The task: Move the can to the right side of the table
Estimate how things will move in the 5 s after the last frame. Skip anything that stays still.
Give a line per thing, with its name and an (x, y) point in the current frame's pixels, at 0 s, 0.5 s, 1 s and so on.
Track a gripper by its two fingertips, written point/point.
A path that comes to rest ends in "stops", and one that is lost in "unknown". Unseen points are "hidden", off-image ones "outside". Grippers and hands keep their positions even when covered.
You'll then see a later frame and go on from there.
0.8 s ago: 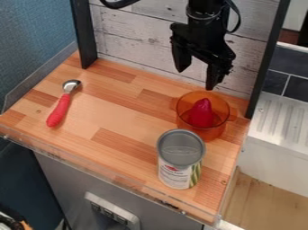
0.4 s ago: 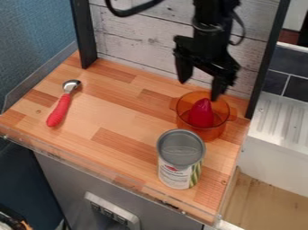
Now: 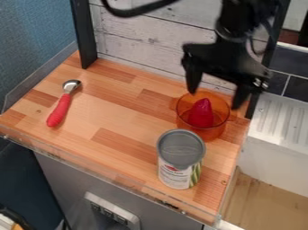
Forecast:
green bean can: (180, 159) (180, 159) (180, 159) (180, 159) (180, 159) (167, 147) (150, 132) (138, 120) (130, 106) (116, 96) (101, 85)
black robot gripper: (192, 93)/(234, 109) (202, 133)/(248, 140) (212, 173)/(261, 171) (189, 192)/(234, 187) (165, 192)/(206, 183) (157, 173)/(196, 164) (144, 153)/(179, 143) (133, 137)/(167, 127) (124, 123)/(157, 114) (110, 113)/(141, 103) (95, 100)/(126, 89)

